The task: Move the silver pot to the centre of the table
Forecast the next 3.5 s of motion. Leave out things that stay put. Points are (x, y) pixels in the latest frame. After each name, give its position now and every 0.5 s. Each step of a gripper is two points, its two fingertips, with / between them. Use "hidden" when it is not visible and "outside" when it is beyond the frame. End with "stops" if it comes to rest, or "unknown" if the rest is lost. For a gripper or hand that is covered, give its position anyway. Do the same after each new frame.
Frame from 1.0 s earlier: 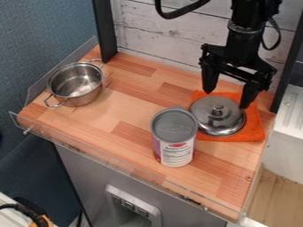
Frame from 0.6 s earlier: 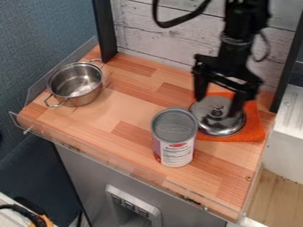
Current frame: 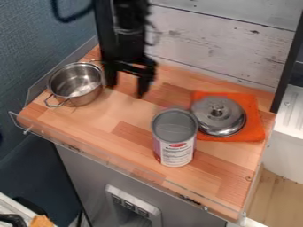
silver pot: (76, 84) (76, 84) (76, 84) (73, 87) (95, 83) (141, 72) (139, 83) (134, 94)
black robot gripper: (111, 88)/(140, 98) (79, 85)/(107, 94) (80, 93)/(101, 100) (89, 94)/(97, 100) (113, 87)/(119, 92) (158, 76)/(163, 80) (157, 89)/(162, 92) (152, 103)/(159, 108)

